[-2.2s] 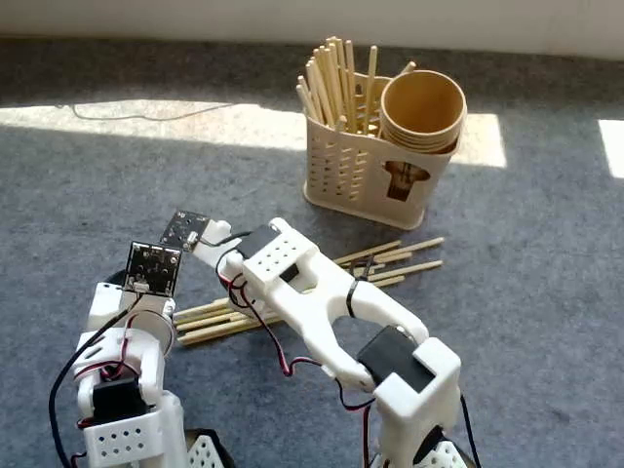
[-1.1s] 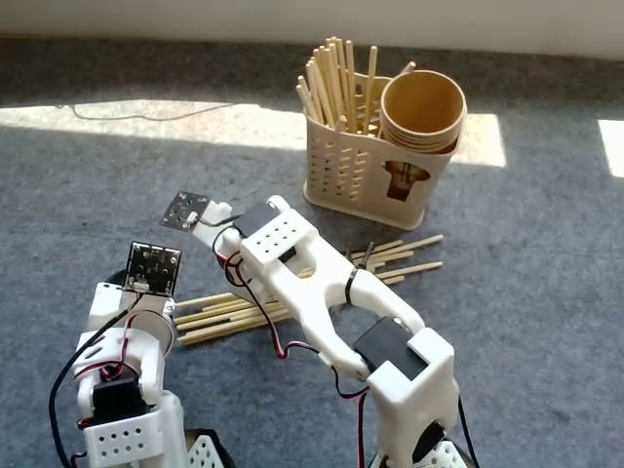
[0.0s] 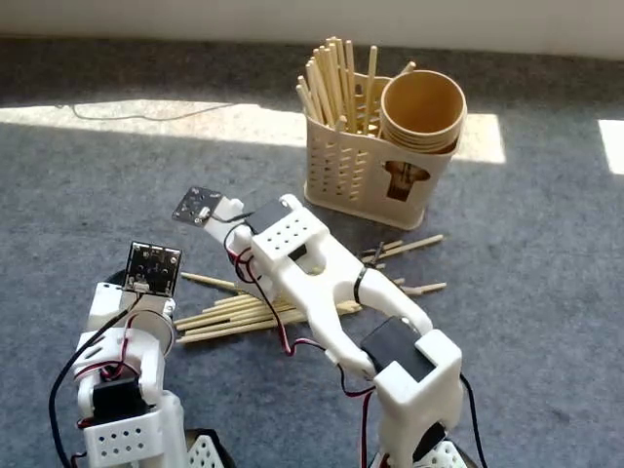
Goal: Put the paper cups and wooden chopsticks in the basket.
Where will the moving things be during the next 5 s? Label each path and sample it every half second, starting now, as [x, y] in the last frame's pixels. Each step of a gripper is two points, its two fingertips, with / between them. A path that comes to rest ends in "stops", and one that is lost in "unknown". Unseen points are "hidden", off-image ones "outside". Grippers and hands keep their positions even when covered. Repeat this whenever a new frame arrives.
wooden chopstick: [278, 294] [279, 294] [282, 259] [286, 222] [322, 124] [355, 40] [348, 72] [341, 109] stops
wooden chopstick: [316, 266] [337, 251] [341, 248] stops
right gripper: [270, 297]/[274, 289] [272, 297]/[276, 288] [274, 259]/[279, 253] [278, 220]/[284, 214] [313, 108]/[324, 105] [347, 11]/[360, 11] [339, 55]/[352, 55] [347, 78]/[371, 74] [351, 110]/[379, 102] [320, 179]/[345, 165] [300, 231]/[320, 213]

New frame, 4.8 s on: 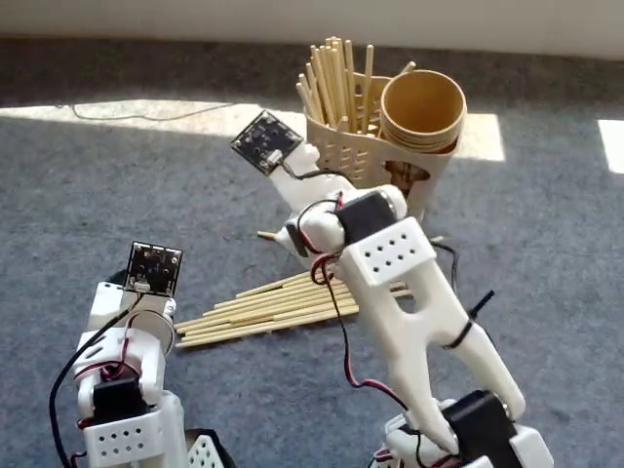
wooden chopstick: [341, 248] [341, 248] [341, 248] [329, 237] [316, 227] [305, 200] [298, 109] [316, 38] [359, 22] [372, 44] [364, 69]
right gripper: [301, 220]/[324, 203] [298, 248]/[314, 228] [310, 251]/[317, 234] [306, 238]/[313, 225] [302, 225]/[309, 217] [298, 193]/[305, 189] [290, 86]/[302, 84] [309, 13]/[324, 12] [355, 0]/[369, 0] [371, 13]/[388, 13] [373, 46]/[400, 44]

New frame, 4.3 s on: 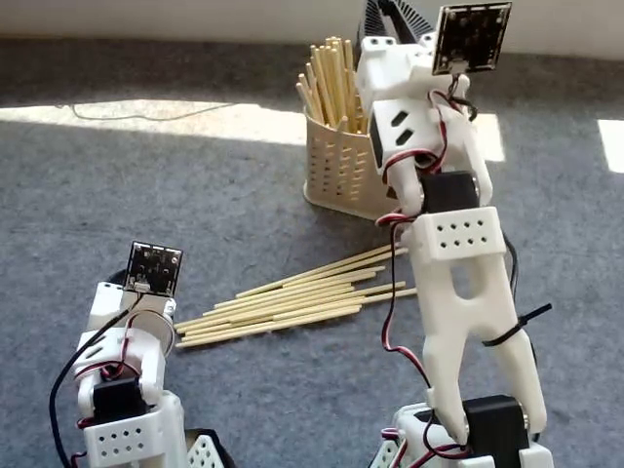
wooden chopstick: [374, 34] [367, 59] [360, 84] [353, 109] stops
left gripper: [133, 271]/[139, 272] [133, 271]/[139, 272] [133, 271]/[139, 272] [133, 271]/[139, 272] [133, 271]/[139, 272] [133, 271]/[139, 272] [134, 270]/[141, 271] [128, 264]/[136, 265] [127, 255]/[136, 256] [145, 258]/[153, 261] [185, 279]/[194, 286]
right gripper: [371, 0]/[383, 0] [372, 33]/[395, 32] [374, 66]/[407, 63] [375, 99]/[419, 95] [381, 178]/[394, 175] [382, 228]/[390, 228] [411, 246]/[418, 246] [433, 262]/[440, 262] [435, 273]/[441, 273] [434, 276]/[440, 276] [436, 282]/[442, 282]

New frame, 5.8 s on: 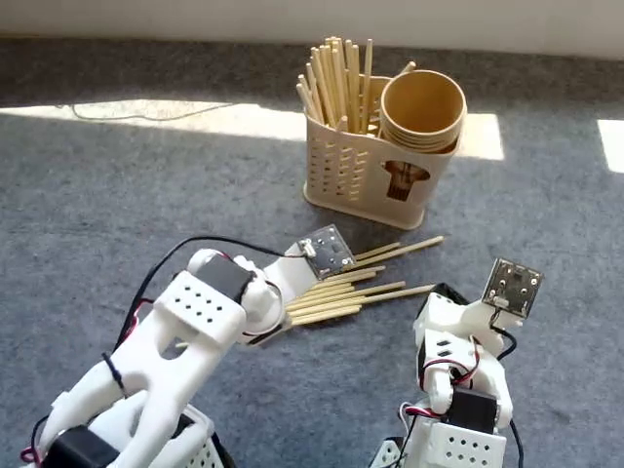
wooden chopstick: [269, 327] [269, 327] [264, 331] [257, 314] [266, 235] [280, 146] [296, 81] [318, 41] [336, 58] [336, 74] [335, 89]
left gripper: [249, 310]/[260, 329] [261, 321]/[269, 338] [262, 327]/[265, 336] [253, 312]/[258, 318] [261, 237]/[267, 242] [273, 148]/[282, 152] [289, 68]/[303, 71] [308, 18]/[324, 17] [330, 37]/[342, 38] [320, 106]/[334, 113] [310, 175]/[325, 187]

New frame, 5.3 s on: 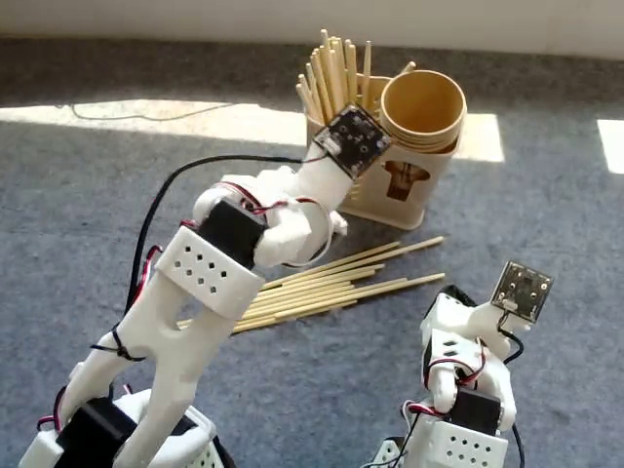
wooden chopstick: [358, 295] [358, 295] [358, 295] [361, 294] [361, 294] [361, 294] [359, 278] [358, 258] [361, 227] [372, 179] [382, 132]
left gripper: [304, 216]/[320, 232] [294, 278]/[306, 298] [300, 300]/[309, 320] [308, 300]/[315, 316] [312, 299]/[319, 313] [311, 302]/[314, 311] [311, 291]/[315, 298] [313, 276]/[317, 282] [322, 247]/[328, 253] [341, 198]/[350, 205] [361, 149]/[371, 156]

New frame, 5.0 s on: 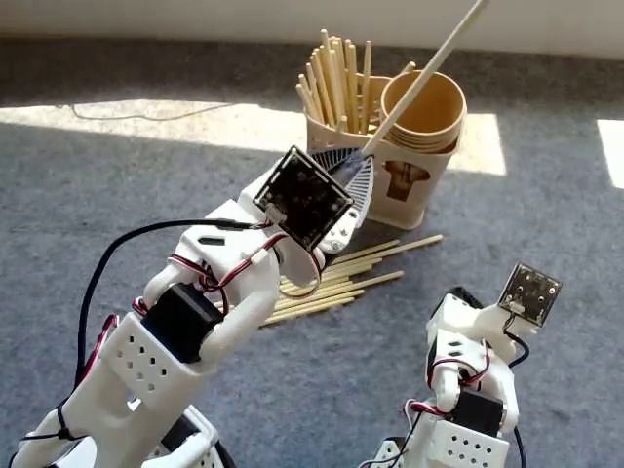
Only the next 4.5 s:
wooden chopstick: [382, 132] [390, 97] [400, 78] [378, 76] [359, 125] stops
left gripper: [361, 149]/[371, 156] [379, 104]/[390, 110] [391, 86]/[402, 91] [371, 80]/[382, 83] [351, 100]/[376, 111] [345, 96]/[374, 105] [324, 169]/[346, 184] [302, 240]/[317, 259] [293, 287]/[302, 306] [302, 295]/[309, 314]

